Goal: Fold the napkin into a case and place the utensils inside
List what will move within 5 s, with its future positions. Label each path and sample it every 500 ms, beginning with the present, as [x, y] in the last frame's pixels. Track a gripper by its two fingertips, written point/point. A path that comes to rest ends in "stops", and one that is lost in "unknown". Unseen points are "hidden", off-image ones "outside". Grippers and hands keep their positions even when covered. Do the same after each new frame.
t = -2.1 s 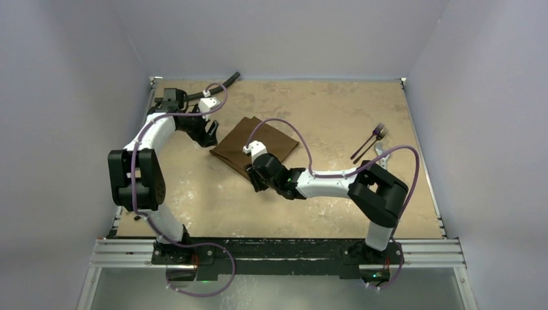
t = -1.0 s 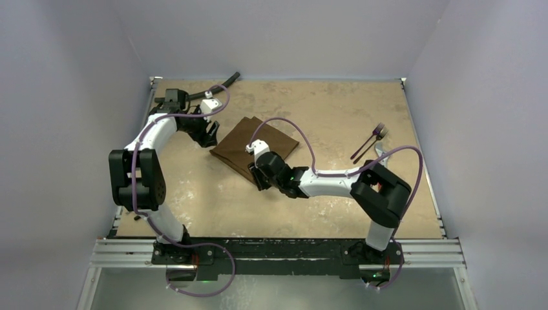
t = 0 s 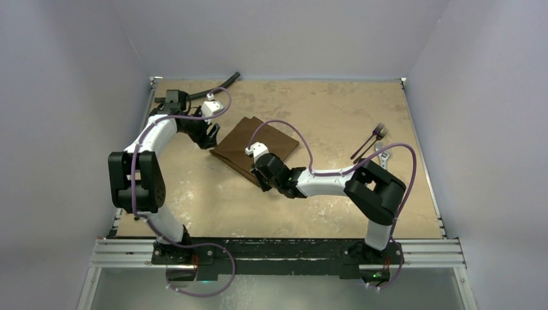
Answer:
left gripper: [206, 149]/[217, 145] [212, 157]/[222, 152] [212, 161]/[222, 157] [213, 160]/[222, 155] [213, 163]/[222, 158] [215, 168]/[225, 164] [210, 156]/[223, 148] [206, 175]/[220, 163] [223, 188]/[232, 158] [228, 181]/[234, 160] [232, 177]/[237, 163]
right gripper: [253, 172]/[263, 191] [255, 173]/[265, 191] [256, 175]/[267, 194] [258, 165]/[265, 183] [259, 170]/[263, 178] [272, 168]/[274, 174] [266, 148]/[273, 166] [261, 166]/[277, 185] [257, 186]/[281, 198] [256, 184]/[279, 194] [260, 179]/[277, 189]

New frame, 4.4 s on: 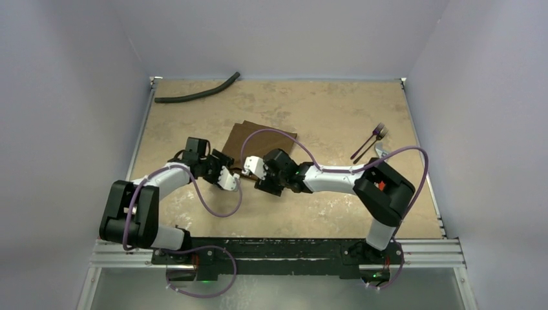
brown cloth napkin: [259, 152] [260, 151] [262, 149] [258, 153] [250, 171] [249, 182] [249, 179] [251, 173] [251, 166] [249, 156] [248, 150]
left gripper: [228, 182]/[234, 160] [232, 178]/[236, 163] [236, 174]/[239, 165] [237, 172]/[240, 167] [233, 172]/[235, 168] [227, 189]/[230, 184] [221, 185]/[230, 179] [215, 175]/[231, 166] [214, 167]/[235, 156] [233, 174]/[253, 161] [241, 163]/[251, 144]
right gripper: [256, 184]/[279, 195] [259, 180]/[277, 190] [262, 176]/[275, 184] [265, 174]/[273, 181] [266, 183]/[271, 189] [257, 174]/[262, 177] [255, 162]/[260, 165] [254, 149]/[259, 153] [253, 137]/[258, 141] [246, 126]/[251, 130] [242, 122]/[248, 126]

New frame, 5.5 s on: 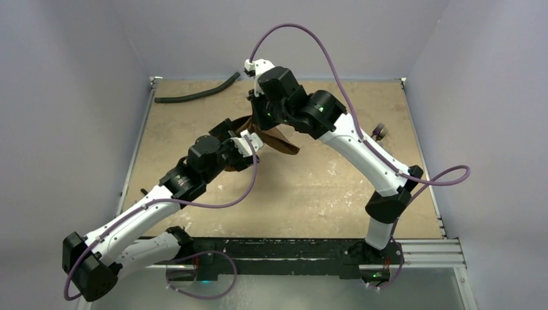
brown cloth napkin: [256, 141] [251, 145] [261, 148] [251, 162] [245, 201] [249, 191] [253, 182] stops
left gripper: [243, 152]/[229, 121] [222, 146]/[203, 116] [232, 146]/[220, 127] [229, 153]/[229, 148] [221, 177]/[225, 173] [234, 165]/[245, 155] [245, 154]/[262, 139] [239, 151]/[253, 141] [234, 148]/[245, 143] [249, 155]/[259, 153] [268, 165]/[279, 162]
right gripper: [254, 122]/[259, 127] [256, 127]/[261, 131] [260, 132]/[265, 136] [266, 148]/[271, 152] [268, 181]/[273, 184] [275, 165]/[285, 163] [281, 150]/[295, 146] [283, 154]/[293, 153] [285, 158]/[291, 160] [288, 162]/[292, 167] [294, 161]/[298, 166]

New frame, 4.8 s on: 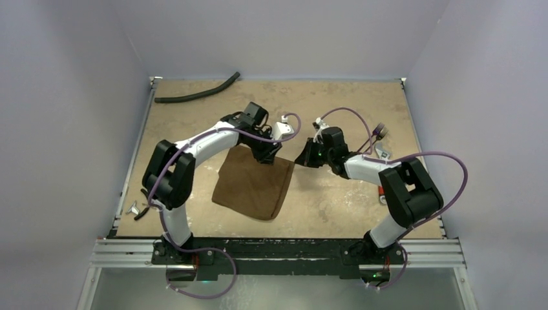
left gripper: [263, 163]/[273, 161] [279, 170]/[290, 165] [279, 161]/[290, 158] [278, 153]/[290, 150] [277, 144]/[289, 142] [253, 146]/[263, 145] [243, 149]/[252, 146] [241, 146]/[249, 143] [239, 143]/[248, 139] [231, 128]/[243, 120] [227, 148]/[240, 144]
right gripper: [295, 160]/[299, 164] [292, 164]/[295, 168] [293, 161]/[297, 166] [294, 158]/[299, 164] [295, 156]/[301, 162] [283, 163]/[289, 168] [283, 166]/[288, 170] [274, 160]/[280, 164] [268, 156]/[274, 159] [269, 152]/[275, 156] [270, 160]/[276, 164]

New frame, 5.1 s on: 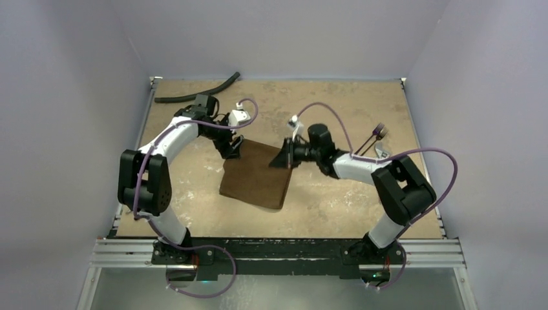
left gripper: [227, 158]/[239, 155] [239, 158]/[249, 155] [238, 158]/[248, 155] [238, 159]/[248, 156] [224, 153]/[241, 143] [219, 179]/[233, 151] [224, 203]/[237, 168] [234, 198]/[242, 178] [239, 194]/[244, 185] [241, 190]/[245, 184] [241, 176]/[243, 171]
right gripper: [270, 164]/[276, 168] [270, 195]/[277, 198] [273, 191]/[279, 194] [275, 201]/[282, 204] [277, 151]/[286, 164] [280, 144]/[292, 164] [281, 168]/[299, 185] [276, 200]/[298, 207] [271, 215]/[296, 219] [268, 208]/[291, 214] [266, 193]/[283, 201]

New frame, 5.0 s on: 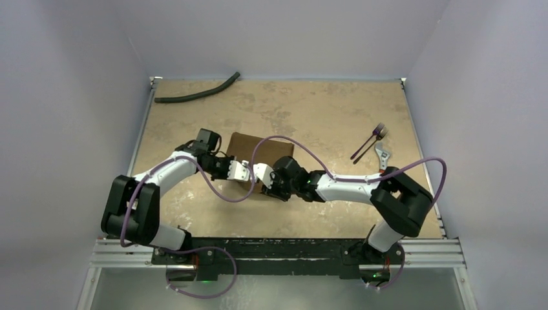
left gripper: [241, 175]/[243, 170] [235, 173]/[238, 168] [230, 172]/[235, 169] [231, 180]/[239, 175] [242, 180]/[248, 175] [242, 175]/[247, 171] [232, 179]/[240, 177] [234, 179]/[242, 176] [236, 174]/[244, 172] [240, 165]/[247, 164] [244, 160]/[251, 159]
right gripper: [265, 192]/[283, 200] [275, 188]/[285, 197] [278, 184]/[284, 190] [278, 183]/[284, 188] [278, 180]/[284, 185] [277, 179]/[284, 182] [277, 165]/[286, 169] [273, 164]/[279, 167] [276, 168]/[282, 171] [280, 170]/[286, 174] [282, 171]/[289, 176]

